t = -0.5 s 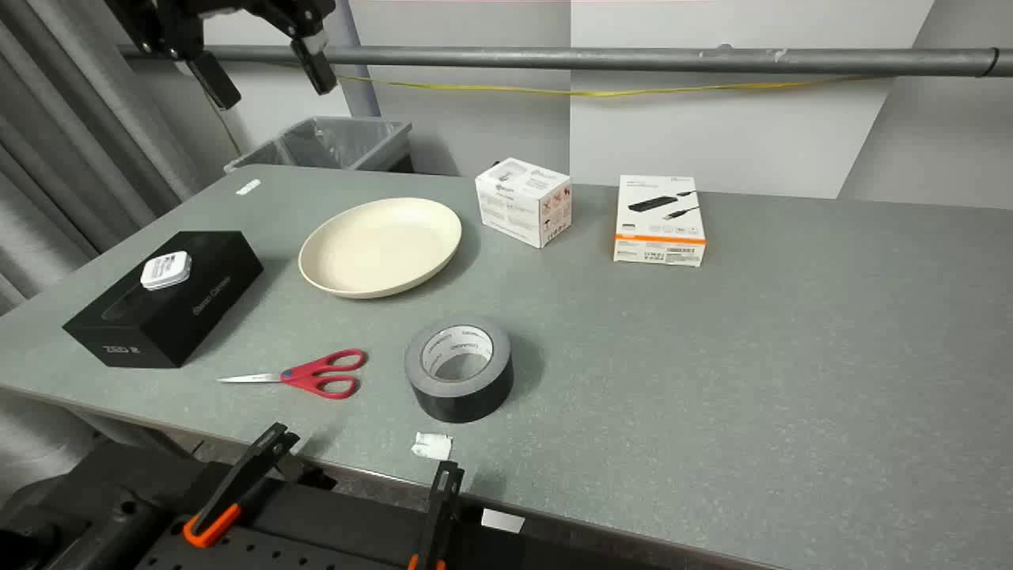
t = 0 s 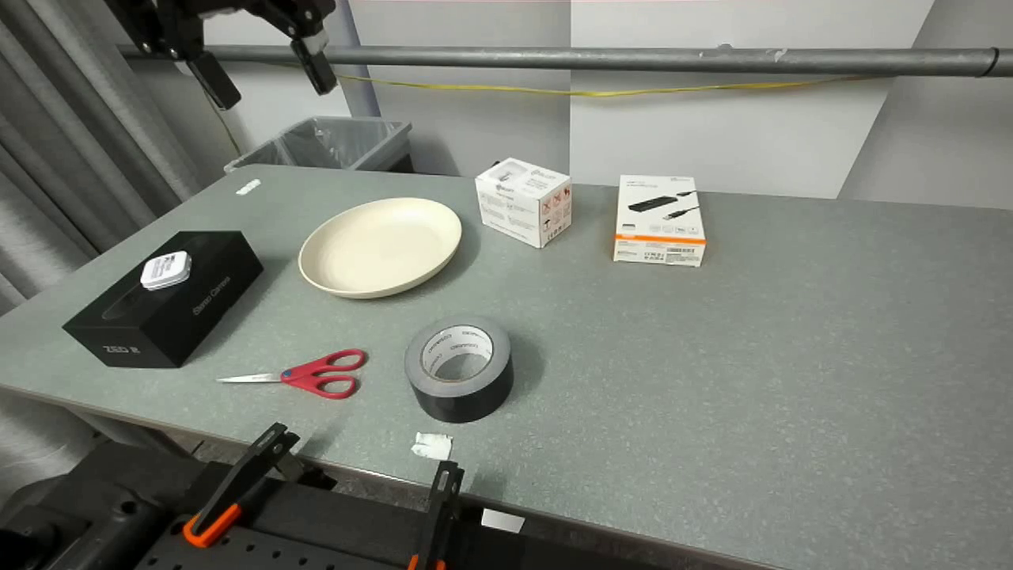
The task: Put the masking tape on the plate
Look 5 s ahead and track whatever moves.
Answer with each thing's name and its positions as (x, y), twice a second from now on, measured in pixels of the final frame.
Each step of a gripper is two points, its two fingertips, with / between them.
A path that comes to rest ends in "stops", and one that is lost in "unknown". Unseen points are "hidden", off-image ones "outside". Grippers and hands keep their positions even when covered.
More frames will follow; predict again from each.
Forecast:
grey and black tape roll: (459, 369) (459, 369) (459, 369) (459, 369) (459, 369) (459, 369) (457, 368) (455, 366) (448, 344) (408, 257) (391, 215)
gripper: (326, 85)/(238, 101) (348, 156)/(261, 166) (416, 226)/(340, 224) (419, 229)/(345, 227) (433, 256)/(365, 246) (440, 319)/(381, 295) (438, 359)/(387, 326) (432, 365)/(404, 345) (427, 330)/(413, 321) (376, 245)/(361, 241) (367, 206)/(351, 202)

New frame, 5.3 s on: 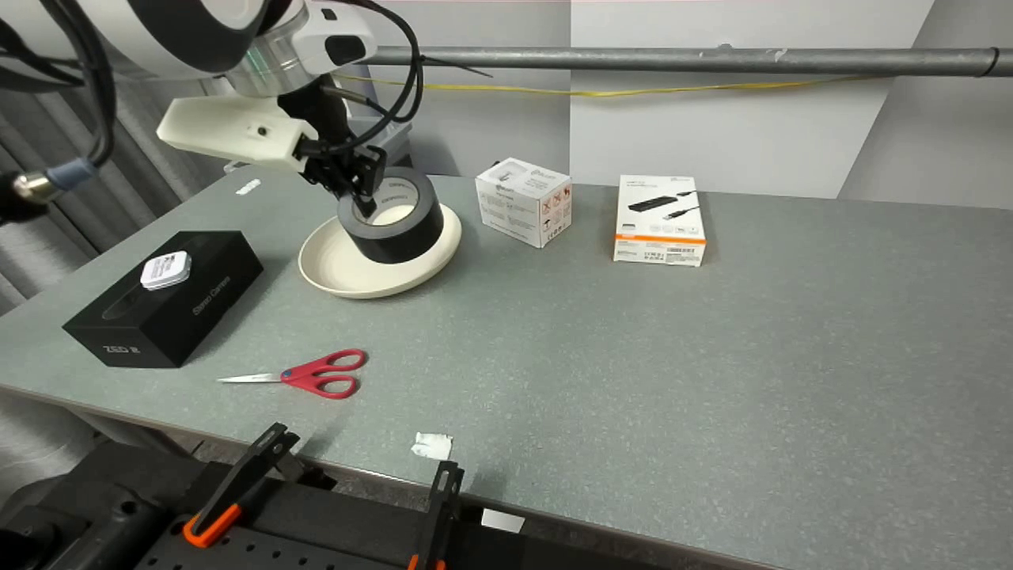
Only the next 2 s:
grey and black tape roll: (391, 215) (388, 221) (385, 226) (382, 231) (379, 236)
gripper: (367, 210)/(351, 206) (365, 195)/(351, 192) (366, 215)/(353, 212) (364, 229)/(344, 224) (361, 206)/(318, 194)

